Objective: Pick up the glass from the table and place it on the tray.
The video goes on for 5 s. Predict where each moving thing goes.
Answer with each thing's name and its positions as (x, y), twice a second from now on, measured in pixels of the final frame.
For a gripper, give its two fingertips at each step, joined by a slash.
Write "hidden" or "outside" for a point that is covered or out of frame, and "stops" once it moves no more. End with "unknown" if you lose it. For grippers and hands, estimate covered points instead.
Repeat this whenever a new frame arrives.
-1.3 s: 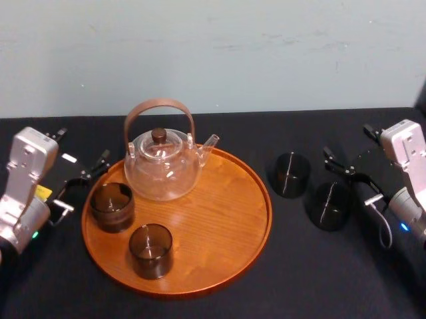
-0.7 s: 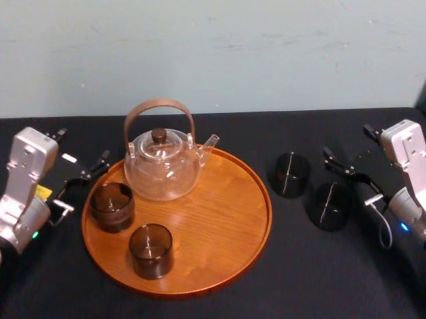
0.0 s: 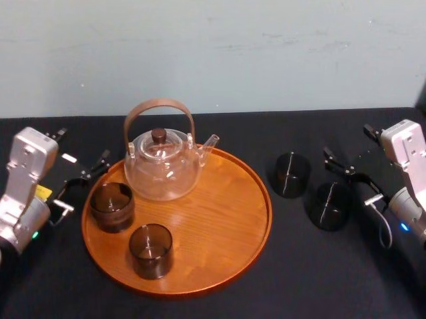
robot's right gripper: (328, 146)/(365, 127) (328, 147)/(366, 127) (334, 157)/(371, 136) (340, 179)/(376, 157) (346, 201)/(379, 176) (338, 221)/(369, 195) (335, 222)/(366, 200) (330, 218)/(360, 197) (326, 210)/(356, 190) (320, 207)/(349, 187) (318, 207)/(347, 187)

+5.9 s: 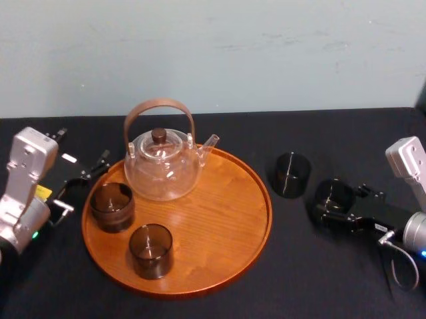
smoky glass cup: (333, 203) (329, 200) (317, 206) (292, 206) (272, 202) (253, 201) (238, 209) (223, 218) (218, 224) (216, 228) (216, 232)
robot's right gripper: (320, 205)/(346, 187) (318, 202)/(342, 182) (303, 213)/(323, 188) (278, 213)/(296, 185) (257, 208)/(274, 178) (242, 208)/(258, 178) (225, 221)/(239, 188) (212, 229)/(225, 195) (208, 234)/(220, 201) (207, 240)/(219, 207) (206, 243)/(218, 210)

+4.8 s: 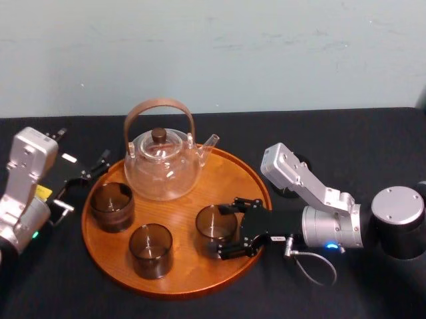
robot's right gripper: (206, 241)/(219, 209) (206, 244)/(218, 211) (206, 245)/(219, 209) (206, 245)/(219, 209) (215, 248)/(228, 211) (241, 249)/(253, 211) (268, 219)/(285, 185) (291, 198)/(312, 169) (305, 190)/(328, 163) (312, 182)/(337, 159) (314, 182)/(339, 162)

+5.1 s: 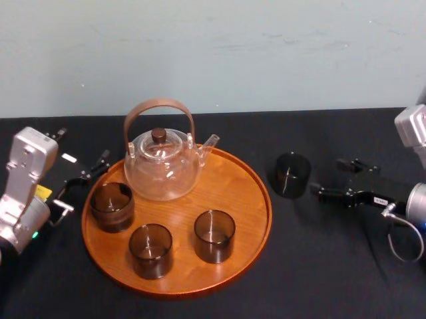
robot's right gripper: (311, 183)/(337, 163) (303, 179)/(328, 160) (292, 175)/(316, 156) (287, 170)/(311, 152) (283, 172)/(306, 153) (284, 172)/(308, 154) (283, 172)/(306, 155) (281, 172)/(304, 154) (282, 171)/(303, 154) (282, 170)/(303, 153) (286, 165)/(306, 146)

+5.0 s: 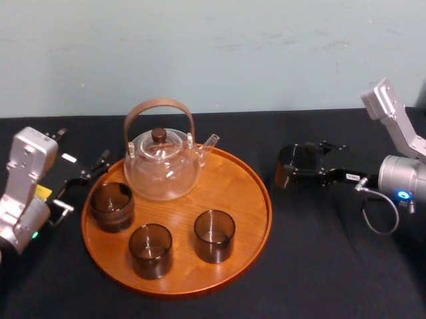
smoky glass cup: (295, 167) (285, 162) (262, 167) (245, 173) (237, 179) (235, 183) (234, 185) stops
robot's right gripper: (286, 165)/(306, 146) (276, 161)/(295, 139) (251, 167)/(269, 144) (234, 173)/(250, 149) (226, 179)/(242, 155) (225, 183)/(241, 160) (224, 186)/(240, 163) (225, 187)/(242, 163) (225, 188)/(243, 162) (232, 188)/(250, 162) (257, 184)/(275, 157)

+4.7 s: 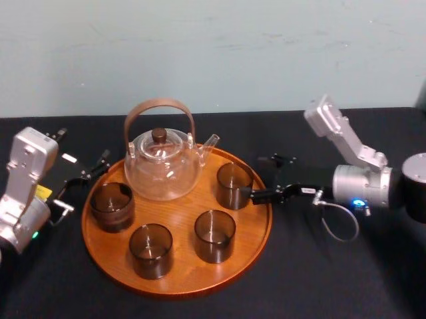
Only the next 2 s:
robot's right gripper: (241, 187)/(259, 161) (269, 176)/(288, 150) (299, 142)/(327, 123) (303, 155)/(334, 137) (302, 161)/(333, 145)

